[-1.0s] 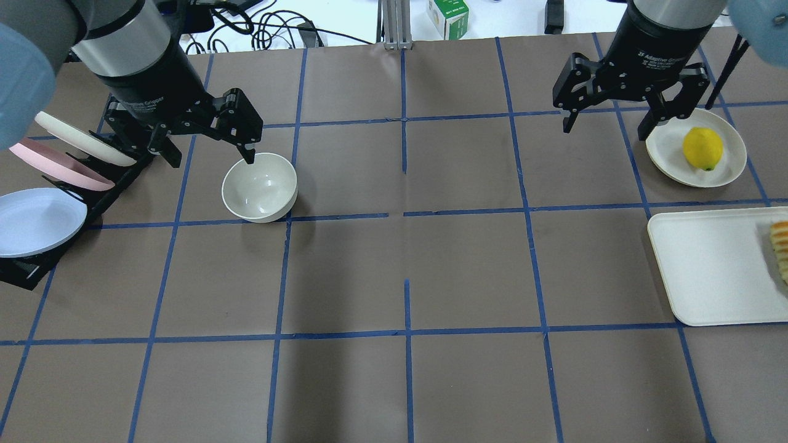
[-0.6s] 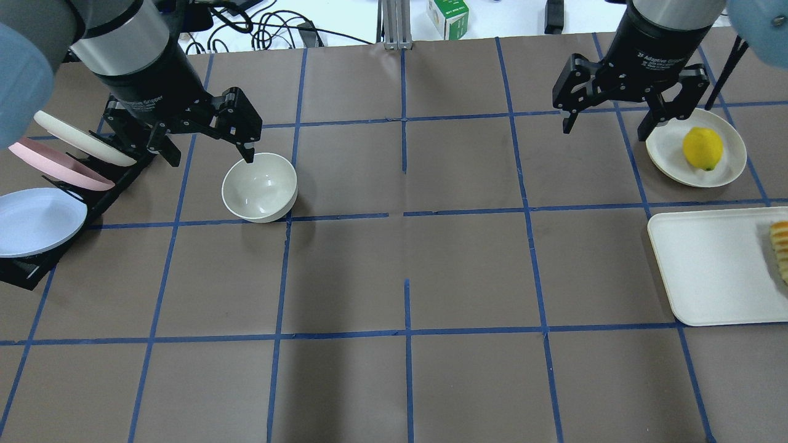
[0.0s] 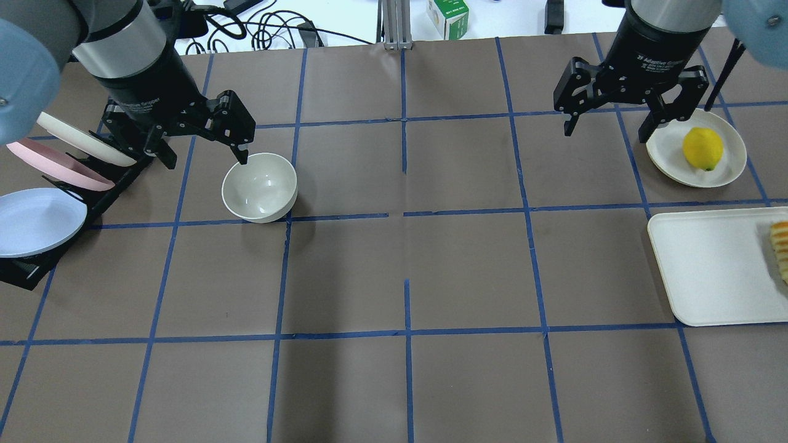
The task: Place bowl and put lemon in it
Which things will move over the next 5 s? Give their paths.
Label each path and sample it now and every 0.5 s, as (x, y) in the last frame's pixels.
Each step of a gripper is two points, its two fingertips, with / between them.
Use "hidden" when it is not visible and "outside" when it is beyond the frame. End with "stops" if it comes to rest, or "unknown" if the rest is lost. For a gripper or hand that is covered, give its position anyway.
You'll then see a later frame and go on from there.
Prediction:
white bowl: (260, 188) (260, 188) (260, 188) (260, 188) (260, 188) (260, 188) (265, 186) (283, 178) (359, 182) (405, 186) (410, 191)
yellow lemon: (703, 149) (703, 149) (703, 149) (703, 149) (703, 149) (703, 149) (704, 149) (707, 149) (709, 137) (705, 127) (675, 118)
robot's left gripper: (179, 165)/(244, 160) (190, 158)/(242, 153) (213, 188)/(256, 182) (213, 199)/(255, 194) (215, 200)/(253, 196) (232, 199)/(239, 198) (236, 198)/(236, 198) (248, 182)/(248, 182) (328, 186)/(328, 186) (373, 199)/(373, 199) (374, 205)/(374, 205)
robot's right gripper: (569, 132)/(638, 138) (623, 120)/(687, 127) (694, 116)/(749, 120) (700, 122)/(750, 123) (693, 136)/(739, 137) (685, 147)/(730, 147) (683, 149)/(726, 149) (690, 148)/(722, 149) (699, 137)/(734, 139) (677, 122)/(713, 126) (618, 108)/(655, 111)

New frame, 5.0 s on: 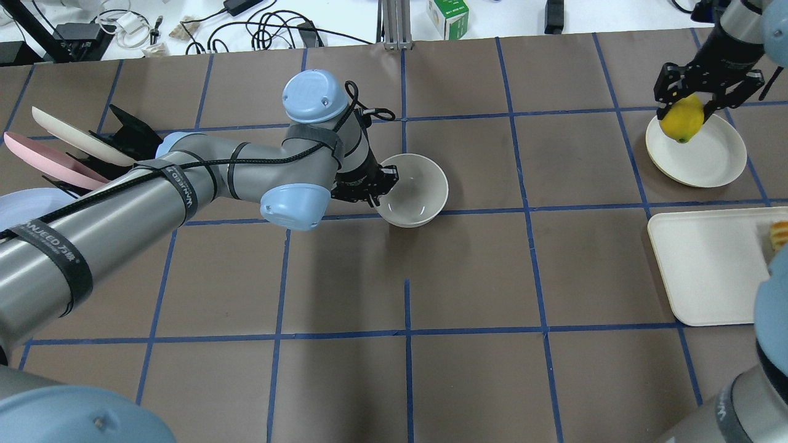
yellow lemon: (683, 118) (558, 117) (481, 138) (439, 156) (424, 168) (414, 183) (409, 195) (408, 201) (407, 205) stops
robot's left gripper: (374, 204)/(374, 204) (366, 215)/(375, 213) (344, 192)/(385, 183) (313, 160)/(371, 148) (277, 154)/(340, 143) (187, 145)/(251, 137) (175, 153)/(239, 145) stops
robot's right gripper: (624, 108)/(661, 112) (533, 116)/(569, 119) (462, 137)/(497, 141) (421, 156)/(455, 158) (409, 170)/(442, 171) (397, 182)/(429, 184) (393, 194)/(425, 196) (394, 201)/(425, 203) (392, 204)/(423, 207) (389, 203)/(429, 206) (402, 174)/(449, 179)

